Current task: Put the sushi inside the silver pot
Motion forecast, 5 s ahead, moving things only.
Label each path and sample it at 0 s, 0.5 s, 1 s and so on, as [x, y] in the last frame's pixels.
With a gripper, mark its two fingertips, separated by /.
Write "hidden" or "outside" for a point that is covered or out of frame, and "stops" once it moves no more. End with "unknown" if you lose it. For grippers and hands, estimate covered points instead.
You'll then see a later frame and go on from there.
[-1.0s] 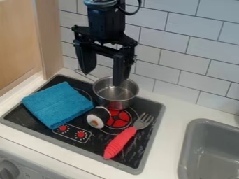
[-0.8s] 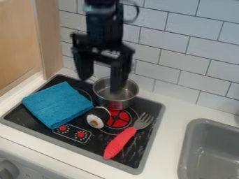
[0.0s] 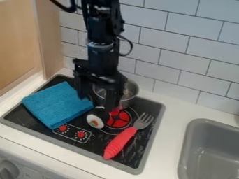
sushi roll: [99, 117] [98, 117] [96, 116] [94, 115] [89, 112] [93, 96] [106, 76] [108, 84] [109, 90] stops
silver pot: [115, 93] [115, 93] [115, 93] [115, 93] [115, 93] [115, 93] [115, 93] [115, 93] [114, 93] [110, 93] [109, 93]
black robot gripper: [83, 99]/[110, 111] [83, 110]/[108, 124] [80, 122]/[101, 130] [83, 121]/[98, 128] [77, 117]/[94, 124] [81, 102]/[97, 109] [95, 82]/[110, 88] [97, 89]/[112, 95] [98, 95]/[114, 101] [95, 92]/[116, 100] [95, 83]/[117, 92]

